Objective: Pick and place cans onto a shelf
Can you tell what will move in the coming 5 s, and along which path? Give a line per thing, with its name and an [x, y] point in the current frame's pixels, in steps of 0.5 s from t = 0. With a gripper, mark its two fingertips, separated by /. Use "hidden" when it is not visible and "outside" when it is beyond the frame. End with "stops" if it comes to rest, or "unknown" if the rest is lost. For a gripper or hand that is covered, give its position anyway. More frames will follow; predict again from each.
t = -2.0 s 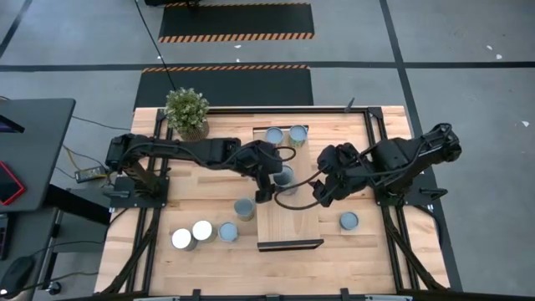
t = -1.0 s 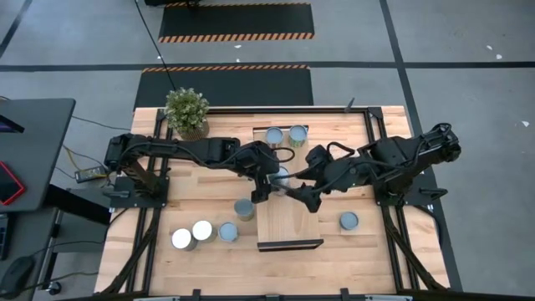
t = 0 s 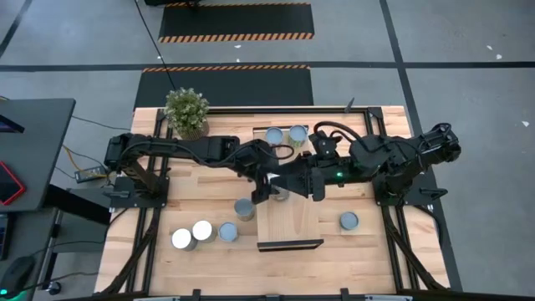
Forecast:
silver can: [278, 185] [277, 182] [277, 180] [277, 180] [278, 180] [282, 180] [298, 179] [305, 179] stops
robot's left gripper: [277, 176]/[279, 193] [280, 169]/[280, 192] [281, 156]/[283, 180] [274, 157]/[276, 181] [254, 154]/[256, 178] [267, 155]/[270, 178] [280, 161]/[284, 185] [255, 178]/[255, 202] [229, 194]/[230, 217] [232, 199]/[238, 219] [241, 195]/[248, 215]
robot's right gripper: [270, 180]/[271, 171] [270, 180]/[271, 171] [270, 179]/[271, 170] [270, 179]/[271, 170] [270, 178]/[271, 170] [274, 185]/[273, 173] [297, 178]/[296, 164] [302, 178]/[304, 162] stops

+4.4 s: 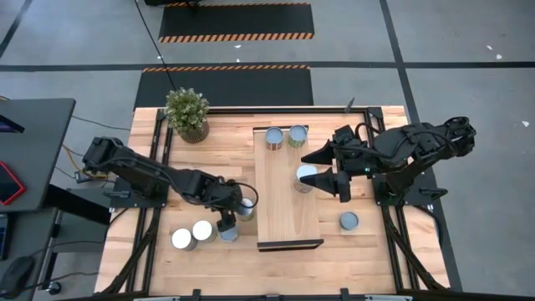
green-labelled can: [244, 210] [245, 209] [245, 208] [246, 207] [240, 196] [258, 184] [273, 185] [273, 180] [272, 181] [273, 180] [276, 179]
robot's left gripper: [231, 199]/[236, 219] [239, 195]/[246, 216] [245, 198]/[251, 217] [243, 197]/[248, 214] [237, 185]/[240, 202] [261, 173]/[261, 192] [273, 174]/[273, 193] [273, 164]/[273, 188] [273, 162]/[270, 187] [260, 161]/[258, 185] [266, 142]/[270, 166]

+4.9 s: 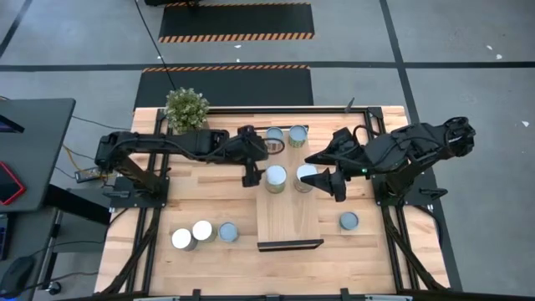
robot's left gripper: [264, 145]/[267, 169] [264, 143]/[267, 167] [261, 159]/[261, 184] [262, 172]/[261, 195] [262, 175]/[261, 199] [262, 176]/[262, 199] [263, 177]/[262, 201] [223, 199]/[220, 222] [197, 216]/[197, 239] [197, 220]/[197, 243] [202, 221]/[203, 243]
robot's right gripper: [301, 179]/[305, 162] [295, 196]/[299, 176] [312, 190]/[319, 170] [326, 175]/[337, 156] [312, 186]/[323, 169] [319, 185]/[330, 167] [309, 184]/[321, 168] [321, 196]/[331, 179] [320, 192]/[331, 176] stops

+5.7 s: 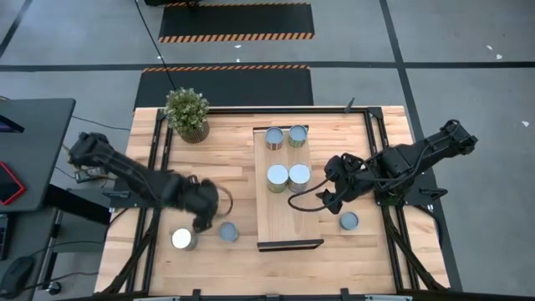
pale green can: [210, 210] [237, 166] [259, 159] [263, 161] [267, 160] [269, 159] [271, 158] [272, 157] [279, 155] [284, 155] [294, 157]
robot's left gripper: [205, 199]/[210, 216] [230, 155]/[236, 172] [253, 149]/[257, 166] [261, 147]/[263, 167] [266, 144]/[268, 164] [270, 136]/[272, 157] [236, 128]/[241, 147] [252, 142]/[256, 161] [267, 139]/[271, 158] [270, 129]/[275, 149] [281, 133]/[285, 154]
robot's right gripper: [317, 194]/[327, 178] [316, 187]/[327, 171] [315, 186]/[326, 170] [314, 185]/[324, 169] [314, 185]/[324, 170] [314, 185]/[324, 170] [313, 185]/[323, 170] [316, 182]/[326, 166] [318, 178]/[328, 162] [321, 176]/[332, 162] [320, 173]/[332, 159]

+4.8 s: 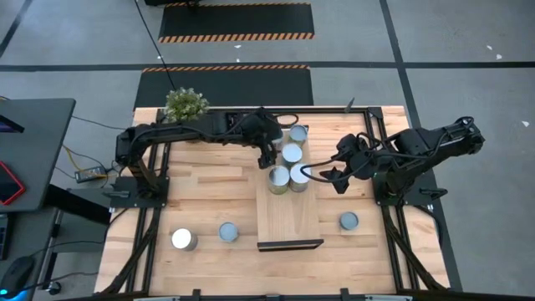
grey can: [185, 240] [185, 240] [185, 240] [185, 240] [185, 240] [185, 240] [185, 240] [184, 238] [184, 234] [189, 224] [221, 190]
robot's left gripper: [277, 131]/[281, 152] [275, 133]/[279, 154] [242, 167]/[241, 182] [211, 214]/[208, 226] [172, 229]/[178, 246] [164, 242]/[176, 259] [172, 239]/[186, 254] [176, 235]/[192, 247] [178, 230]/[194, 241] [187, 224]/[198, 235] [218, 178]/[224, 193]

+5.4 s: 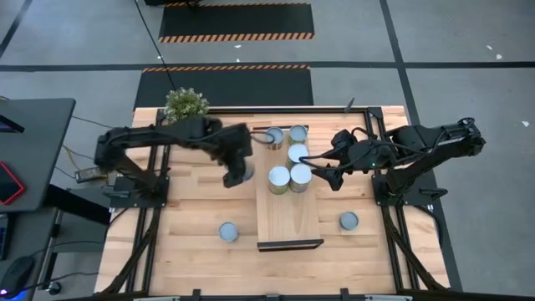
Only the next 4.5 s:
grey can: [243, 169] [258, 163] [265, 161] [267, 161] [267, 161] [267, 161] [267, 161] [276, 160] [281, 161] [281, 161]
robot's left gripper: [241, 158]/[244, 175] [261, 150]/[262, 167] [267, 151]/[268, 170] [271, 148]/[270, 169] [273, 140]/[273, 162] [255, 133]/[256, 154] [248, 132]/[250, 153] [262, 139]/[265, 159] [266, 134]/[270, 155] [259, 133]/[264, 153]
robot's right gripper: [312, 171]/[322, 157] [312, 171]/[322, 157] [312, 170]/[322, 156] [312, 170]/[321, 155] [312, 169]/[321, 155] [312, 168]/[322, 154] [312, 168]/[322, 154] [317, 159]/[329, 145] [315, 149]/[326, 135] [316, 144]/[328, 131]

